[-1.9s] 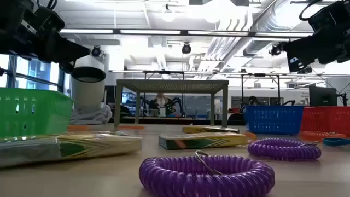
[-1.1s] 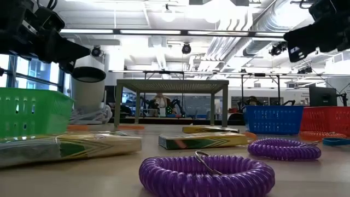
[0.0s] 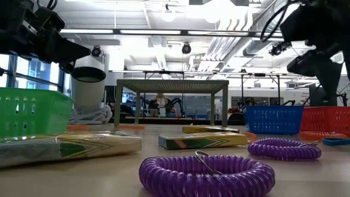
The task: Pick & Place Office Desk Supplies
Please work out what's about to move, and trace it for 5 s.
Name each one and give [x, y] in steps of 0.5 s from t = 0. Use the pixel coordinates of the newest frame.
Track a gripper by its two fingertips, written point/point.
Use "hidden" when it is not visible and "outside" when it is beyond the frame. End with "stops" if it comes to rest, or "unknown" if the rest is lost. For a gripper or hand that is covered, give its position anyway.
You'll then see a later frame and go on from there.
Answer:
orange coil keychain: [323, 136] [323, 136] [323, 136] [327, 132] [320, 96] [287, 71] [265, 85] [261, 102] hidden hidden hidden
robot's right gripper: outside/[330, 96] outside/[333, 137] outside/[333, 152] [341, 150]/[341, 150] [336, 94]/[336, 94] [290, 66]/[290, 66] [261, 85]/[261, 85] [261, 105]/[260, 105] [256, 105]/[252, 105] [289, 83]/[284, 87] outside/[349, 69]

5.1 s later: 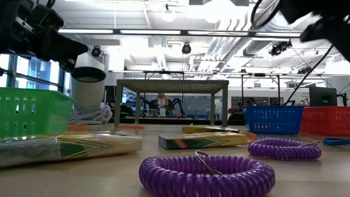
blue rubber band: [337, 142] [337, 142] [337, 142] [337, 142] [337, 142] [337, 142] [337, 142] [338, 142] [340, 142] [338, 114] [341, 70]
robot's right gripper: outside outside outside/[343, 99] [334, 122]/[322, 121] [331, 131]/[320, 130] [334, 138]/[321, 135] [340, 145]/[325, 142] [341, 159]/[328, 154] [335, 156]/[335, 156] [326, 108]/[326, 108] [330, 68]/[330, 68]

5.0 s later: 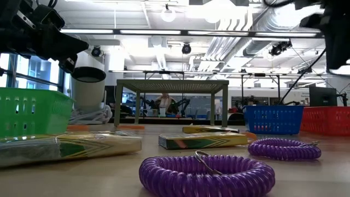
blue rubber band: [341, 70] [338, 80] [332, 89] [325, 98] [323, 103] hidden hidden hidden hidden hidden hidden
robot's right gripper: [330, 68]/[330, 68] [323, 66]/[323, 66] [324, 88]/[324, 88] [324, 98]/[324, 98] [323, 106]/[323, 105] [319, 104]/[324, 101] [324, 71]/[329, 74] outside outside outside outside

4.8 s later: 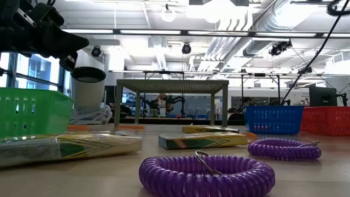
blue coil keychain: hidden hidden hidden hidden hidden hidden hidden hidden [289, 53] [269, 67] [261, 105]
robot's left gripper: [87, 44]/[87, 44] [84, 26]/[83, 26] [84, 12]/[72, 2] [84, 25]/[69, 13] [89, 32]/[75, 21] [93, 24]/[81, 14] [97, 25]/[86, 16] [104, 27]/[96, 18] [108, 29]/[101, 21] [108, 31]/[101, 23] [108, 33]/[101, 24]
robot's right gripper: outside outside outside outside outside outside outside outside [314, 68]/[313, 68] [267, 75]/[267, 75] [262, 112]/[262, 112]

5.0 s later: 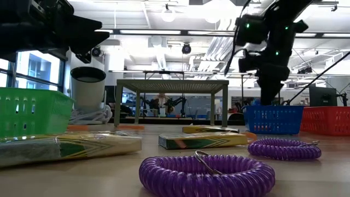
robot's right gripper: [262, 112]/[262, 112] [262, 117]/[262, 116] [263, 88]/[263, 88] [328, 48]/[321, 63] outside/[343, 64] outside/[345, 105] outside outside outside outside [340, 54]/[340, 54]

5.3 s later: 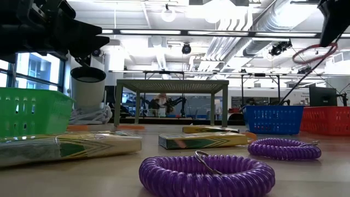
red rubber band: [315, 53] [330, 83] [331, 86] [331, 89] [333, 97] [334, 104] hidden hidden hidden hidden hidden
robot's left gripper: [108, 38]/[101, 30] [108, 38]/[101, 29] [108, 38]/[102, 30] [108, 38]/[102, 30] [108, 38]/[102, 30] [108, 37]/[102, 30] [108, 38]/[102, 30] [108, 38]/[102, 30] [108, 37]/[102, 29] [121, 31]/[116, 27] [143, 41]/[140, 40]
robot's right gripper: [320, 47]/[320, 47] [328, 73]/[328, 73] [333, 78]/[333, 78] [339, 79]/[339, 79] outside [330, 102]/[330, 102] [332, 104]/[334, 101] [317, 85]/[319, 83] [292, 67]/[294, 67] [271, 40]/[271, 41] [271, 12]/[271, 14]

